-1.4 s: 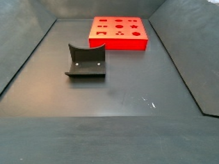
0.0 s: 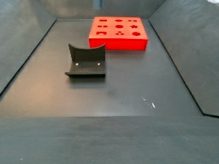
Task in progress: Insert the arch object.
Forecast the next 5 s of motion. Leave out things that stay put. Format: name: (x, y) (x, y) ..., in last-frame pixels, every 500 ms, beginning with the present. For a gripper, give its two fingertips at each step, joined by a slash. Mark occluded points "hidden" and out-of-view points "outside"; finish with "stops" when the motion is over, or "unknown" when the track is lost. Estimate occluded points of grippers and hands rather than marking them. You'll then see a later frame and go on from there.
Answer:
blue arch peg: (98, 1) (99, 2) (100, 3) (101, 4) (100, 7) (99, 12) (99, 16) (100, 17) (101, 19) stops
robot gripper: outside outside outside (101, 2)/(101, 0) (99, 5)/(100, 3) (98, 11)/(99, 8) (98, 14)/(99, 12) (99, 16)/(100, 13) (100, 17)/(100, 14) stops

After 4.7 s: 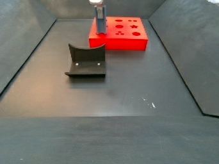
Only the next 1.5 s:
blue arch peg: (101, 20) (101, 20) (102, 23) (102, 26)
robot gripper: (100, 18)/(101, 15) (101, 18)/(101, 16) (101, 21)/(101, 18) (102, 24)/(102, 21)

